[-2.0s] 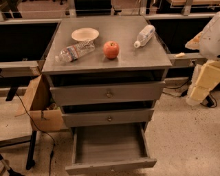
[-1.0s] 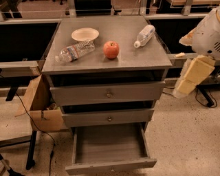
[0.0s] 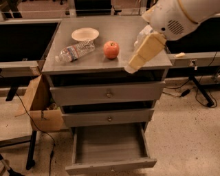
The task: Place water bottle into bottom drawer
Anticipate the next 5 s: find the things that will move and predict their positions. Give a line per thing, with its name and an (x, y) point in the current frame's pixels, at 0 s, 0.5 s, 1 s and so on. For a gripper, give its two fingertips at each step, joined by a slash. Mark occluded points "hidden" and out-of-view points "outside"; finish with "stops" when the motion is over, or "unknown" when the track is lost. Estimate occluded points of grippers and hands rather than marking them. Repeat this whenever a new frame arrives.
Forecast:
robot gripper with yellow fingers: (129, 70)/(143, 17) (112, 62)/(119, 7) (92, 51)/(96, 0) (92, 52)/(94, 1) (89, 53)/(88, 1) (78, 55)/(76, 7) (76, 57)/(74, 14) (79, 57)/(77, 15) (81, 56)/(78, 16) (81, 56)/(77, 18) (81, 58)/(74, 21)

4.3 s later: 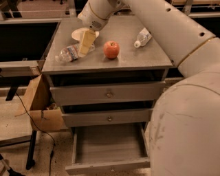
robot gripper with yellow fingers: (81, 56)/(78, 17) (81, 57)/(75, 20) (80, 59)/(72, 23) (80, 60)/(71, 27) (81, 63)/(74, 33) (80, 64)/(73, 34) (77, 65)/(71, 35) (77, 66)/(70, 36) (75, 66)/(68, 37) (74, 66)/(66, 38) (73, 66)/(65, 39)

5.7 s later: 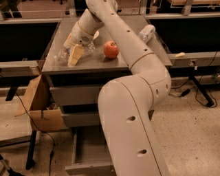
clear water bottle with red and blue label: (75, 53) (77, 55) (78, 54) (79, 51) (80, 45) (85, 44) (93, 50) (106, 70) (109, 90) (109, 90) (112, 104)
robot gripper with yellow fingers: (70, 66)/(64, 46) (70, 66)/(64, 48) (70, 63)/(65, 48) (70, 59)/(66, 47) (70, 52)/(66, 40) (74, 50)/(71, 35) (82, 57)/(79, 39) (94, 79)/(89, 63) (98, 100)/(93, 85) (97, 100)/(93, 85) (101, 113)/(97, 99)

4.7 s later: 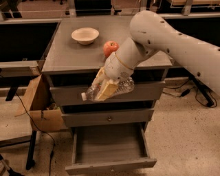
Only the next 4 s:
clear water bottle with red and blue label: (109, 90) (113, 111) (115, 124) (114, 129) (109, 129) (103, 133) (99, 137) (97, 141) (97, 143)
robot gripper with yellow fingers: (97, 100)/(92, 85) (103, 119)/(99, 106) (106, 131)/(102, 118) (105, 135)/(102, 123) (100, 134)/(99, 123) (95, 137)/(94, 127) (91, 141)/(91, 132) (89, 145)/(89, 136) (89, 147)/(90, 139)

